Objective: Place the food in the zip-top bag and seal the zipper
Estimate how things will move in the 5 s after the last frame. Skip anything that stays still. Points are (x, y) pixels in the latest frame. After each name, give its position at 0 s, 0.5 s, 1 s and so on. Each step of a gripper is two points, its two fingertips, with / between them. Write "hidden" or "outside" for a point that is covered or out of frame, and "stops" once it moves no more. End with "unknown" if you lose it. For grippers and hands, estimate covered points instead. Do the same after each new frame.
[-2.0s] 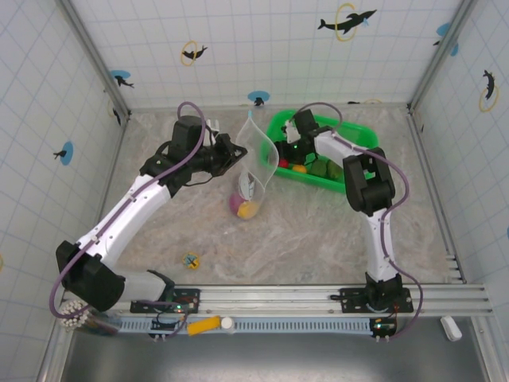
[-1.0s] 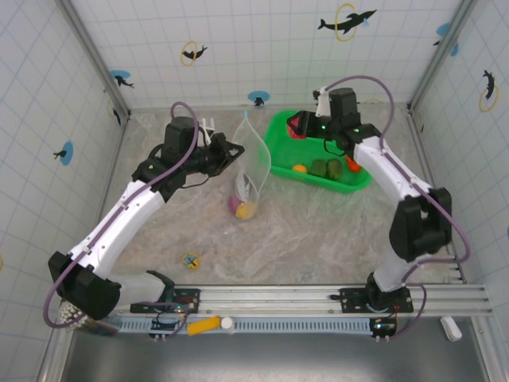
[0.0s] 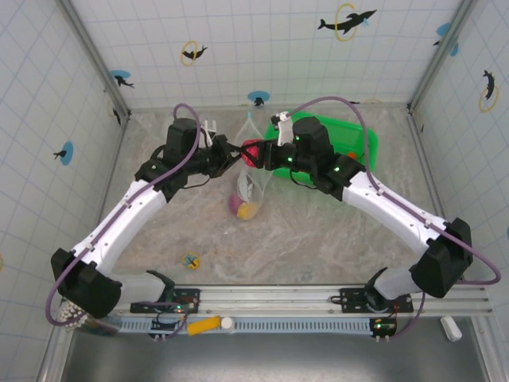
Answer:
red apple: (254, 154) (258, 156) (253, 184) (250, 184) (244, 182) (247, 188) (249, 189) stops
orange fruit: hidden hidden hidden hidden (299, 169) (298, 170) (297, 170) (299, 169) (305, 155) (287, 138) (258, 152)
purple onion: (237, 205) (237, 204) (235, 204) (233, 204) (227, 201) (225, 199) (225, 198) (226, 198) (226, 198) (225, 198) (231, 201)
robot's left gripper: (245, 152)/(245, 152) (244, 144)/(244, 144) (244, 144)/(244, 144) (240, 144)/(240, 144) (226, 134)/(226, 134) (243, 161)/(243, 161) (246, 159)/(246, 159) (245, 159)/(245, 159) (245, 158)/(245, 158) (243, 155)/(243, 155) (243, 147)/(243, 147)
robot's right gripper: (243, 149)/(258, 146) (249, 155)/(270, 147) (248, 158)/(275, 147) (250, 143)/(276, 132) (292, 140)/(318, 142) (289, 146)/(311, 150) (285, 160)/(306, 163) (292, 173)/(306, 175) (297, 158)/(311, 160) (287, 135)/(301, 135) (249, 159)/(260, 155)

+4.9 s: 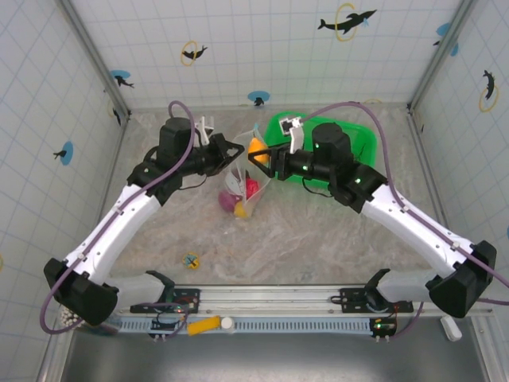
orange fruit: (258, 151) (254, 154) (250, 200) (251, 198) (250, 198) (251, 201) (254, 207) (254, 207) (254, 207) stops
tomatoes on a vine: hidden (353, 162) (353, 162) (353, 162) hidden hidden (352, 162) (349, 163) (346, 162) (336, 151) (290, 151)
dark green avocado: hidden hidden hidden (340, 167) (340, 167) (340, 167) (340, 167) (336, 167) (330, 166) (328, 164) hidden
purple onion: (228, 200) (244, 208) (235, 207) (234, 207) (232, 206) stops
yellow lemon: (242, 209) (262, 209) (253, 210) (252, 211) (250, 210) stops
robot's left gripper: (243, 149)/(243, 149) (243, 146)/(243, 146) (242, 147)/(242, 147) (241, 147)/(241, 147) (232, 139)/(232, 139) (249, 160)/(249, 160) (251, 161)/(251, 161) (250, 162)/(250, 162) (249, 161)/(249, 161) (245, 156)/(245, 156) (244, 156)/(244, 156)
robot's right gripper: (250, 156)/(261, 152) (247, 156)/(264, 151) (243, 147)/(266, 139) (248, 141)/(270, 133) (315, 135)/(338, 137) (340, 153)/(358, 158) (350, 146)/(365, 152) (353, 151)/(363, 155) (352, 150)/(354, 151) (345, 126)/(346, 127) (291, 122)/(291, 122)

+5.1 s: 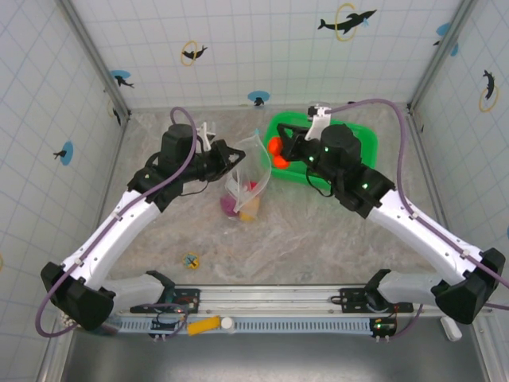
clear zip-top bag: (246, 177) (245, 177) (245, 176) (244, 175) (245, 175) (243, 175) (243, 177) (243, 179) (241, 168) (245, 169) (254, 183)
red apple: (249, 190) (250, 190) (249, 190) (248, 189) (251, 189) (246, 189) (246, 191) (246, 191) (242, 178) (243, 175) (250, 185)
orange fruit: (251, 205) (255, 203) (254, 203) (252, 203) (258, 202) (251, 204) (254, 205) (253, 207) (247, 197) (244, 194) (245, 201)
tomatoes on a vine: (278, 152) (260, 169) (252, 170) (257, 177) (260, 175) (262, 171) (263, 173) (259, 179) (253, 175) (254, 176) (261, 187)
purple onion: (230, 205) (234, 208) (234, 208) (234, 208) (240, 208) (234, 208) (237, 211) (238, 213) (232, 205) (228, 198) (227, 198)
yellow lemon: (247, 213) (253, 214) (253, 213) (252, 211) (259, 210) (252, 211) (256, 213) (256, 214) (251, 206) (245, 204) (240, 210)
robot's left gripper: (244, 154)/(244, 154) (242, 152)/(242, 152) (238, 149)/(238, 149) (237, 147)/(237, 147) (235, 147)/(235, 147) (234, 148)/(234, 148) (233, 151)/(233, 151) (233, 153)/(233, 153) (233, 147)/(233, 147) (238, 133)/(238, 133) (260, 169)/(260, 169)
robot's right gripper: (280, 126)/(281, 126) (256, 150)/(257, 150) (255, 145)/(257, 145) (248, 147)/(261, 149) (238, 142)/(257, 142) (238, 145)/(260, 144) (246, 154)/(266, 150) (241, 159)/(271, 144) (277, 144)/(308, 136) (319, 153)/(346, 154) (318, 159)/(342, 166)

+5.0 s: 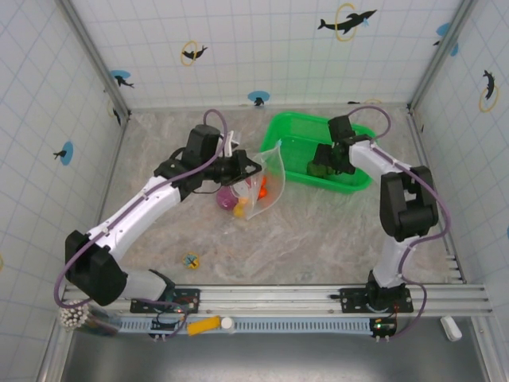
clear zip-top bag: (254, 183) (253, 181) (253, 181) (253, 180) (258, 178) (252, 180) (246, 186) (244, 188) (243, 187) (245, 189) (247, 192)
orange fruit: (245, 201) (245, 200) (245, 200) (246, 200) (259, 203) (258, 208) (247, 211) (243, 212) stops
tomatoes on a vine: (261, 187) (261, 187) (261, 187) (261, 187) (268, 185) (263, 186) (256, 191) (254, 194) (252, 195) hidden hidden
dark green avocado: (328, 164) (332, 165) (333, 163) (337, 160) (319, 146) (285, 155) (266, 175) (260, 184) (254, 190) stops
purple onion: (227, 198) (227, 198) (227, 198) (227, 198) (240, 203) (240, 211) (229, 214) stops
yellow lemon: (240, 210) (240, 210) (240, 210) (241, 210) (257, 212) (258, 217) (247, 221) stops
robot's left gripper: (260, 168)/(260, 168) (264, 164)/(264, 164) (265, 164)/(265, 164) (265, 163)/(265, 163) (258, 152)/(258, 152) (245, 149)/(245, 149) (244, 162)/(244, 162) (244, 160)/(244, 160) (239, 159)/(239, 159) (235, 160)/(235, 160) (241, 168)/(241, 168)
robot's right gripper: (318, 159)/(342, 166) (324, 157)/(342, 163) (326, 155)/(344, 162) (331, 159)/(343, 163) (316, 129)/(330, 132) (278, 148)/(290, 144) (256, 178)/(268, 173) (247, 178)/(267, 171) (252, 170)/(273, 162) (309, 150)/(330, 152) (305, 154)/(331, 162)

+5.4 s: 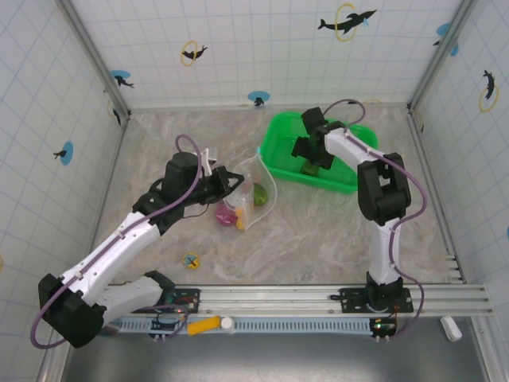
clear zip-top bag: (248, 193) (246, 193) (245, 193) (244, 193) (243, 191) (242, 190) (242, 189) (242, 188) (243, 187) (239, 188) (236, 189)
red apple: (246, 189) (245, 189) (244, 189) (244, 189) (243, 190) (241, 191) (240, 192) (238, 192) (237, 192) (234, 193) (231, 193)
dark green avocado: (258, 194) (258, 194) (257, 194) (256, 194) (255, 193) (253, 193) (252, 193) (252, 193) (252, 193) (250, 191) (248, 189)
green bell pepper: (310, 166) (309, 166) (315, 167) (321, 158) (289, 156) (256, 182) (256, 182) (255, 183) (254, 185) (251, 182) (248, 180)
robot's left gripper: (243, 178)/(243, 178) (242, 176)/(242, 176) (242, 176)/(242, 176) (240, 176)/(240, 176) (240, 171)/(240, 171) (238, 169)/(238, 169) (238, 161)/(238, 161) (238, 161)/(238, 161) (235, 159)/(235, 159) (233, 159)/(233, 159) (231, 161)/(231, 161)
robot's right gripper: (298, 154)/(320, 163) (301, 159)/(317, 167) (310, 162)/(323, 168) (317, 144)/(330, 150) (278, 139)/(289, 139) (248, 180)/(259, 174) (247, 174)/(263, 168) (242, 171)/(263, 161) (255, 174)/(272, 170) (243, 221)/(260, 213) (245, 206)/(253, 203)

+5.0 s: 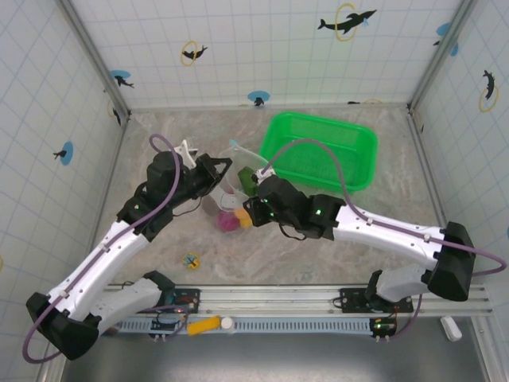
clear zip-top bag: (236, 189) (236, 188) (242, 189) (253, 186) (250, 199) (254, 205) (258, 206) (262, 206) (263, 205) (255, 202) (247, 199)
red apple: (231, 193) (231, 193) (241, 197) (252, 198) (249, 210) (252, 215) (258, 217) (263, 218) (268, 220) hidden hidden
orange fruit: (242, 213) (241, 213) (244, 215) (262, 212) (267, 219) (272, 225) (278, 225) (285, 223) (285, 220) (265, 207) (245, 195)
tomatoes on a vine: hidden hidden (253, 204) (261, 198) (260, 206) (262, 212) (267, 213) (271, 214) (270, 215) (251, 217) (231, 219)
dark green avocado: (248, 189) (247, 188) (241, 188) (241, 192) (234, 209) (238, 216) (241, 217) (244, 217) (245, 217) (244, 220) (242, 223)
green bell pepper: (248, 180) (245, 178) (245, 177) (243, 182) (231, 201) (237, 207) (247, 216) (256, 227) (262, 235) (250, 232) (238, 230)
purple onion: (228, 220) (228, 220) (232, 225) (257, 225) (263, 233) (263, 239) (270, 240) (279, 240) (281, 237) (256, 221) (232, 205)
yellow lemon: (246, 220) (245, 220) (250, 227) (274, 219) (278, 221) (279, 229) (285, 229) (292, 227) (292, 222) (268, 208) (244, 194)
robot's left gripper: (230, 161)/(230, 161) (230, 161)/(230, 161) (214, 162)/(224, 153) (179, 174)/(194, 170) (200, 186)/(214, 187) (210, 190)/(224, 198) (213, 177)/(225, 188) (230, 183)/(232, 186) (228, 176)/(228, 176) (230, 178)/(230, 178) (247, 202)/(247, 202)
robot's right gripper: (245, 205)/(253, 203) (240, 201)/(247, 198) (251, 183)/(251, 183) (267, 165)/(267, 165) (263, 180)/(263, 179) (282, 197)/(282, 197) (282, 204)/(282, 204) (285, 203)/(285, 202) (302, 174)/(302, 174) (288, 179)/(296, 157) (253, 205)/(253, 193)

